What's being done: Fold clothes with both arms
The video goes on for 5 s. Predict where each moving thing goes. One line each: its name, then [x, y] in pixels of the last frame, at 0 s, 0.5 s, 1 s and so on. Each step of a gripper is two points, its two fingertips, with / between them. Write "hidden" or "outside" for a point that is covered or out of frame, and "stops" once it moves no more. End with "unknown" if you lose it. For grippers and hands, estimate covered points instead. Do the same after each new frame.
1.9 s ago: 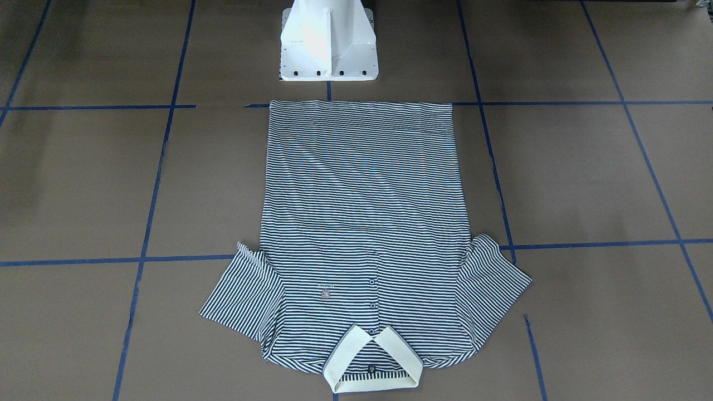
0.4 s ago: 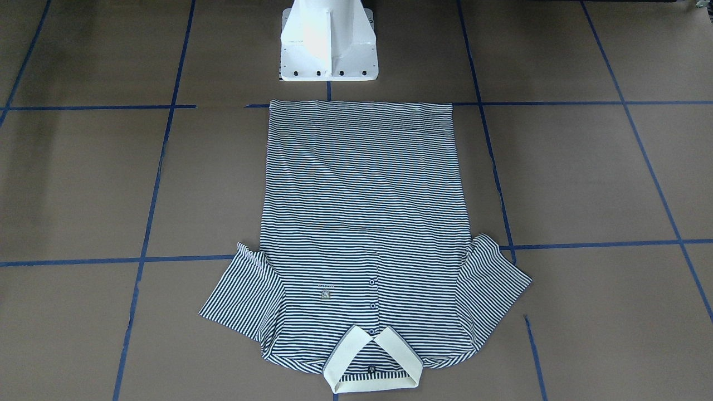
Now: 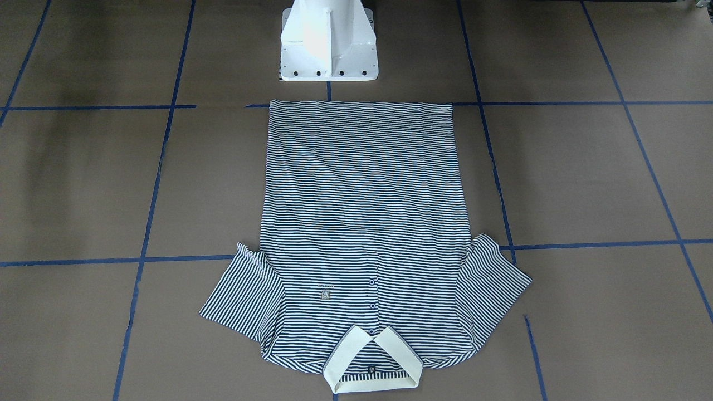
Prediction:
robot's right gripper: outside [107, 273]/[58, 277] [204, 299]/[162, 300] [222, 306]/[187, 306] [220, 309]/[191, 309] [227, 311]/[199, 311] [226, 311]/[202, 311] [222, 312]/[222, 312] [241, 308]/[241, 308] [304, 295]/[304, 295] [330, 294]/[329, 293]

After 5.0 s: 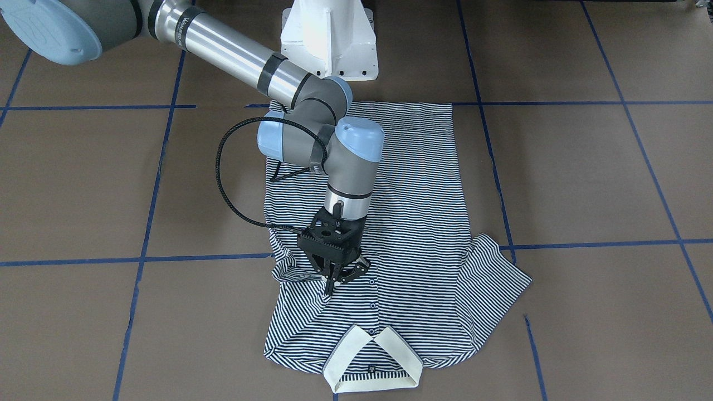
robot's left gripper: outside outside outside outside [687, 238]/[639, 218] [582, 256]/[550, 249] [547, 268]/[526, 268] [539, 290]/[519, 289] [538, 291]/[517, 289] [536, 290]/[518, 288] [529, 287]/[529, 287]
robot's right gripper: [330, 294]/[329, 293] [342, 297]/[325, 291] [356, 300]/[310, 291] [316, 294]/[267, 297] [181, 295]/[126, 310] [40, 278]/outside [6, 271]/outside stops

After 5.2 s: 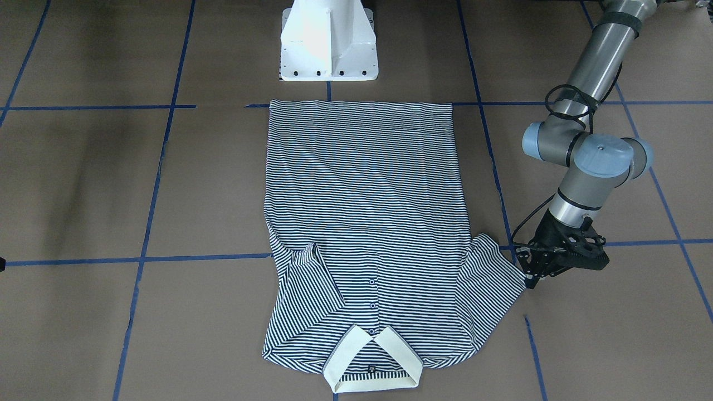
robot's left gripper: [528, 286]/[528, 286] [516, 285]/[515, 285] [456, 286]/[456, 286] [411, 294]/[410, 295] [412, 283]/[396, 282] [443, 237]/[400, 229] [447, 182]/[407, 170] [453, 133]/[419, 124] [446, 110]/[427, 109] [455, 108]/[437, 108] [454, 108]/[439, 108]
robot's right gripper: [4, 268]/outside [3, 268]/outside [3, 268]/outside [3, 269]/outside [12, 268]/outside [127, 223]/[80, 234] [249, 136]/[211, 142] [274, 92]/[245, 94] [274, 87]/[247, 88] stops

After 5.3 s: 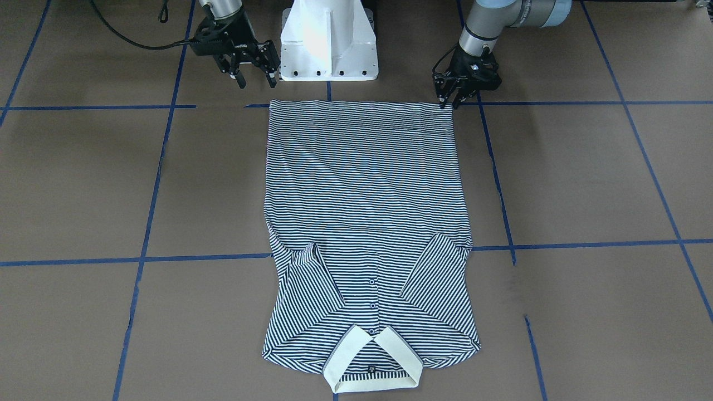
striped polo shirt: [368, 248] [368, 248] [368, 248] [368, 248] [368, 248] [368, 248] [368, 248] [368, 248] [368, 248] [363, 209] [359, 168]
robot's left gripper: [453, 109]/[440, 109] [452, 109]/[441, 109] [451, 109]/[442, 109] [447, 109]/[446, 109] [445, 108]/[444, 108] [444, 107]/[444, 107] [444, 107]/[444, 107] [444, 107]/[444, 107] [443, 107]/[443, 107] [438, 80]/[438, 80] [446, 13]/[446, 13]
robot's right gripper: [274, 87]/[246, 88] [273, 87]/[245, 88] [273, 88]/[245, 88] [275, 87]/[248, 88] [278, 91]/[260, 90] [282, 100]/[264, 98] [279, 104]/[264, 102] [283, 106]/[270, 104] [277, 108]/[276, 107] [267, 86]/[267, 86] [248, 29]/[247, 29]

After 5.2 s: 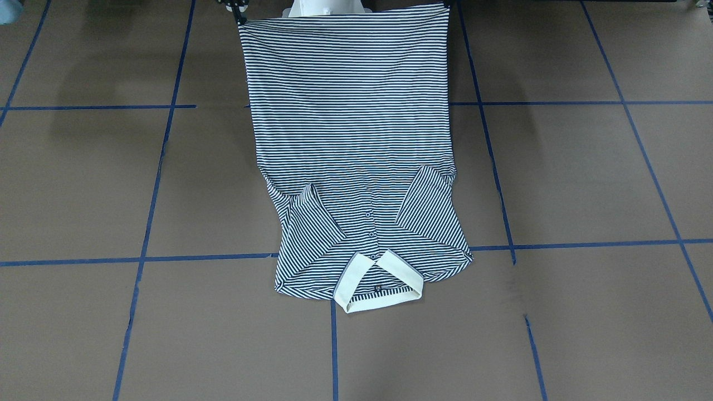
striped polo shirt: [358, 156] [361, 181] [363, 206] [366, 218] [367, 223] stops
robot's left gripper: [446, 8]/[445, 8] [445, 50]/[445, 50] [456, 101]/[456, 101] [470, 161]/[469, 161] [474, 217]/[474, 217] [476, 236]/[476, 236] [477, 237]/[477, 237] [484, 236]/[473, 234] [506, 202]/[466, 193] [496, 167]/[473, 164] [459, 155]/[445, 154]
robot's right gripper: [244, 24]/[243, 24] [249, 62]/[248, 62] [248, 111]/[247, 111] [260, 184]/[259, 184] [268, 236]/[267, 235] [262, 252]/[262, 252] [259, 257]/[259, 257] [266, 264]/[256, 261] [253, 257]/[209, 253] [212, 238]/[167, 239] [210, 238]/[164, 239]

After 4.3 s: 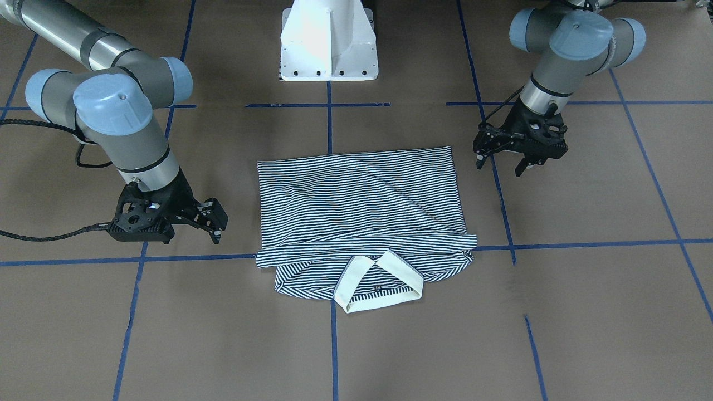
striped polo shirt: [365, 224] [365, 224] [365, 224] [365, 224] [365, 224] [365, 224] [365, 224] [365, 224] [374, 228] [387, 236] [428, 274]
robot's left gripper: [514, 175]/[478, 168] [470, 160]/[456, 159] [449, 151]/[435, 150] [450, 151]/[437, 150] [453, 151]/[439, 150] [451, 151]/[439, 151] [450, 152]/[440, 151] [449, 152]/[441, 151] [450, 152]/[449, 152] [500, 208]/[500, 208] [555, 313]/[555, 313]

